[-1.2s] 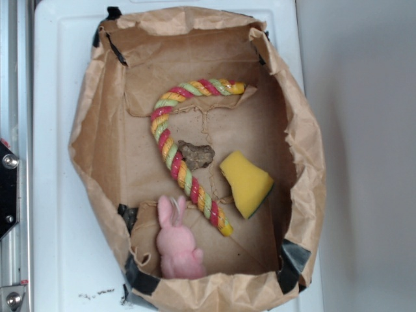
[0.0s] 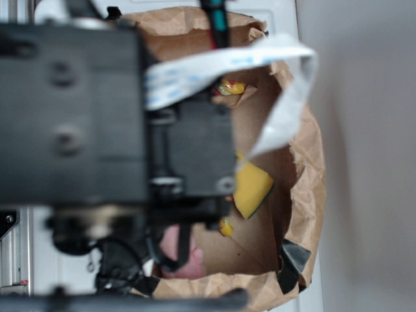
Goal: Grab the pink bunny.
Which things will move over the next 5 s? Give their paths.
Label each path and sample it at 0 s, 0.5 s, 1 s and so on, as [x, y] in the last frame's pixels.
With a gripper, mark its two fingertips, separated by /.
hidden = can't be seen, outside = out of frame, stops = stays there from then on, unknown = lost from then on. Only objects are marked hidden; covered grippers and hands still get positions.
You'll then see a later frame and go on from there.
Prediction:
black robot gripper: [148, 260]/[166, 182] [153, 257]/[202, 188] [162, 231]/[231, 193] [166, 209]/[238, 198] [145, 208]/[219, 209] [129, 207]/[203, 217] [156, 217]/[225, 226] [166, 221]/[233, 227] [152, 218]/[219, 224] [133, 215]/[200, 223] [140, 221]/[207, 226]

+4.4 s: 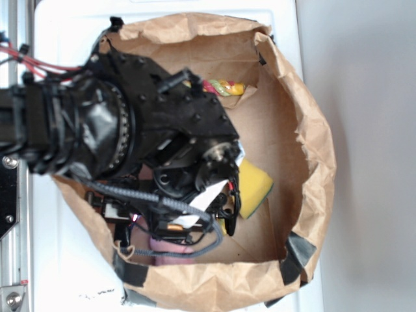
pink plush bunny: [174, 246] [175, 246] [176, 246] [176, 246] [176, 246] [176, 246] hidden hidden hidden hidden [183, 229]
black robot gripper: [131, 214]/[198, 222] [139, 220]/[206, 226] [146, 226]/[213, 229] [143, 231]/[208, 234] [138, 232]/[203, 237] [139, 234]/[203, 238] [137, 238]/[201, 245] [136, 240]/[198, 251] [142, 242]/[192, 252] [152, 236]/[189, 244] [172, 200]/[206, 211]

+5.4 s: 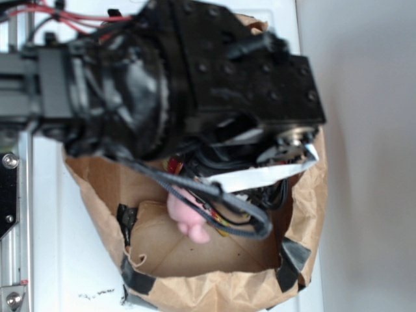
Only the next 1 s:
pink plush bunny: [188, 205] hidden [151, 250]
black robot gripper: [190, 177]/[220, 194] [199, 200]/[208, 233] [182, 216]/[194, 257]

